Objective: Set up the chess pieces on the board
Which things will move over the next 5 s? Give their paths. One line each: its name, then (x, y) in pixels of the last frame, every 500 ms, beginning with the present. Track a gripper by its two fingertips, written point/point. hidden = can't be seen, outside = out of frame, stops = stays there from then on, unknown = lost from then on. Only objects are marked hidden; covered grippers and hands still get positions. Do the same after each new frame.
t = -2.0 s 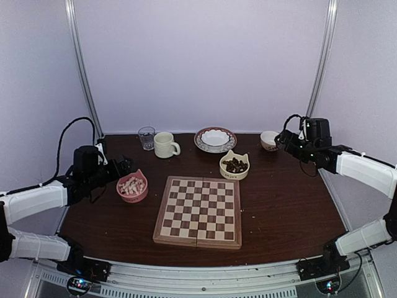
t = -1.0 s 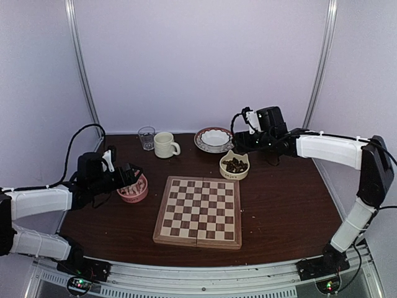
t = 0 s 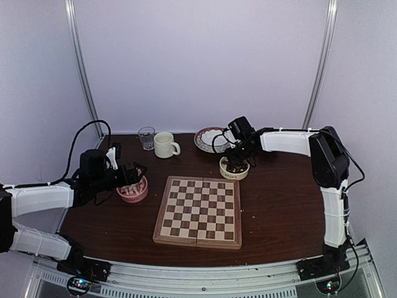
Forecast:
tall dark brown chess piece: (234, 166) hidden hidden hidden hidden (212, 175) (203, 192) (203, 197) (205, 201) hidden hidden
robot's left gripper: (131, 173)/(147, 169) (131, 173)/(147, 168) (131, 173)/(147, 169) (131, 173)/(147, 169) (131, 173)/(147, 169) (132, 173)/(147, 169) (136, 174)/(151, 170) (148, 177)/(163, 177) (148, 184)/(163, 187) (148, 178)/(163, 181) (146, 175)/(161, 178)
robot's right gripper: (229, 159)/(237, 155) (229, 163)/(236, 159) (231, 163)/(236, 160) (231, 163)/(234, 161) (233, 150)/(236, 148) (213, 160)/(216, 158) (203, 179)/(207, 176) (204, 187)/(210, 182) (203, 184)/(211, 176) (201, 205)/(205, 196) (202, 203)/(207, 194)

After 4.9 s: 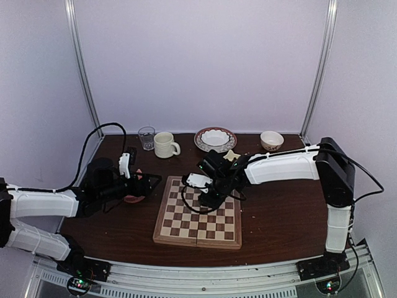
tall dark brown chess piece: hidden (204, 199) hidden (217, 228) (216, 236) (215, 250) (214, 258) hidden hidden hidden hidden
robot's right gripper: (202, 204)/(207, 195) (202, 194)/(206, 186) (201, 201)/(205, 194) (205, 202)/(209, 193) (212, 223)/(215, 211) (212, 237)/(215, 224) (211, 239)/(213, 226) (203, 263)/(206, 251) (205, 267)/(208, 257) (206, 268)/(208, 261) (208, 268)/(210, 263)

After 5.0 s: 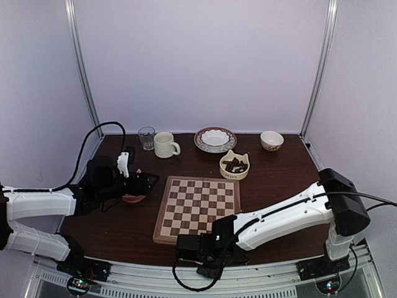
robot's left gripper: (143, 176)/(159, 178) (143, 175)/(159, 177) (143, 176)/(159, 178) (144, 177)/(160, 179) (144, 177)/(160, 179) (144, 177)/(160, 179) (144, 176)/(160, 178) (153, 184)/(169, 190) (164, 182)/(180, 195) (171, 197)/(185, 211) (169, 202)/(181, 214)
robot's right gripper: (208, 268)/(210, 264) (199, 251)/(200, 247) (187, 206)/(189, 203) (178, 207)/(180, 205) (174, 210)/(176, 208) (173, 212)/(177, 208) (172, 211)/(179, 205) (190, 182)/(200, 175) (208, 186)/(219, 180) (216, 179)/(228, 175) (217, 176)/(230, 172)

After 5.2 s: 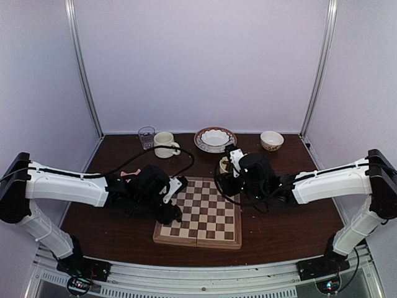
robot's left gripper: (171, 204)/(181, 214) (176, 209)/(180, 214) (177, 212)/(179, 214) (170, 199)/(172, 201) (168, 201)/(170, 203) (169, 200)/(171, 202) (169, 200)/(171, 202) (167, 199)/(174, 204) (167, 199)/(173, 205) stops

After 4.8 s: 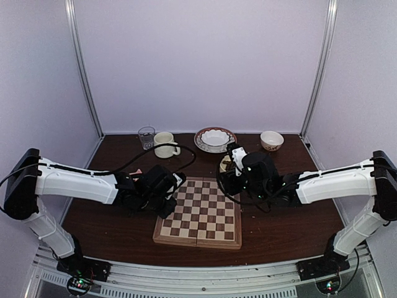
robot's left gripper: (169, 201)/(172, 203) (168, 201)/(171, 203) (167, 198)/(173, 204) (163, 195)/(176, 207) (153, 184)/(170, 193) (154, 174)/(171, 179) stops
robot's right gripper: (219, 175)/(232, 170) (219, 175)/(232, 170) (219, 175)/(232, 170) (221, 175)/(233, 171) (227, 163)/(237, 163) (231, 164)/(240, 164) (237, 160)/(244, 160) (235, 159)/(240, 159) (235, 160)/(239, 160) (237, 160)/(239, 160) (237, 153)/(240, 153)

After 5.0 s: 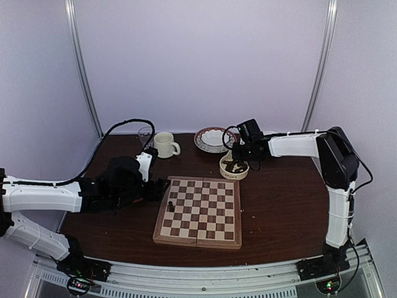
dark brown chess piece: (233, 164) (217, 166) (198, 194) (199, 195) (200, 196) hidden hidden hidden hidden hidden hidden
robot's left gripper: (152, 175)/(170, 182) (153, 175)/(170, 182) (153, 175)/(170, 182) (154, 177)/(171, 184) (165, 178)/(181, 187) (189, 182)/(201, 192) (193, 194)/(203, 203) (198, 195)/(203, 199) (197, 194)/(204, 200) (198, 196)/(202, 200) (198, 197)/(200, 199)
robot's right gripper: (237, 153)/(240, 153) (218, 161)/(220, 160) (192, 191)/(195, 189) (188, 195)/(192, 192) (201, 185)/(207, 182) (215, 181)/(221, 180) (223, 181)/(229, 180) (223, 178)/(229, 177) (227, 175)/(232, 174) stops

